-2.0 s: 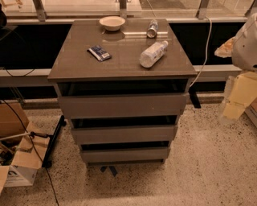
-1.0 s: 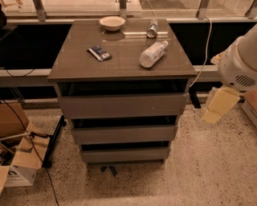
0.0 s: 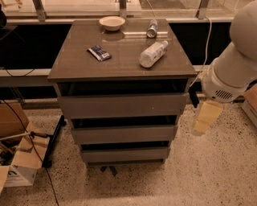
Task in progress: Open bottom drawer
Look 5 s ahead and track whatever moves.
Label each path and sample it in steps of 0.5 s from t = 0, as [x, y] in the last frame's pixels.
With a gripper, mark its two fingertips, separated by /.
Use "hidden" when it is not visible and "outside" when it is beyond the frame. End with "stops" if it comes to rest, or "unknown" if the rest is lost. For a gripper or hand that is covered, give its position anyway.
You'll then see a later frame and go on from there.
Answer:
robot gripper with yellow fingers: [197, 134]/[199, 76] [193, 148]/[189, 92] [190, 156]/[182, 105] [188, 159]/[185, 111] [182, 160]/[181, 114] [174, 158]/[176, 115] [168, 155]/[173, 116] [165, 158]/[171, 120] [161, 160]/[168, 125] [158, 162]/[166, 128] [155, 164]/[163, 132]

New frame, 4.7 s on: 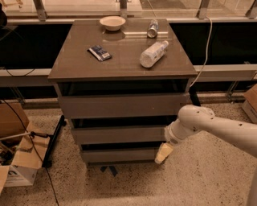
gray bottom drawer: [125, 151] [125, 151] [125, 151] [125, 151] [125, 151] [125, 151] [125, 151] [125, 152] [125, 153] [125, 155] [125, 157]
robot gripper with yellow fingers: [157, 163]/[165, 129] [154, 165]/[163, 133] [152, 167]/[161, 137] [150, 169]/[159, 140] [146, 170]/[155, 142] [144, 168]/[153, 144] [144, 164]/[152, 145] [145, 159]/[151, 146] [147, 157]/[151, 147] [144, 161]/[149, 150] [143, 162]/[147, 152]

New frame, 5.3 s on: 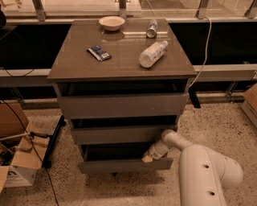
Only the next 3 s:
gray bottom drawer: [125, 159] [125, 160] [125, 160] [125, 161] [126, 162] [126, 163] [126, 167]
robot gripper with yellow fingers: [143, 161]/[145, 153] [143, 162]/[145, 155] [143, 163]/[146, 156] [143, 167]/[148, 157] [142, 181]/[153, 159] [143, 182]/[153, 161] [143, 186]/[154, 166]

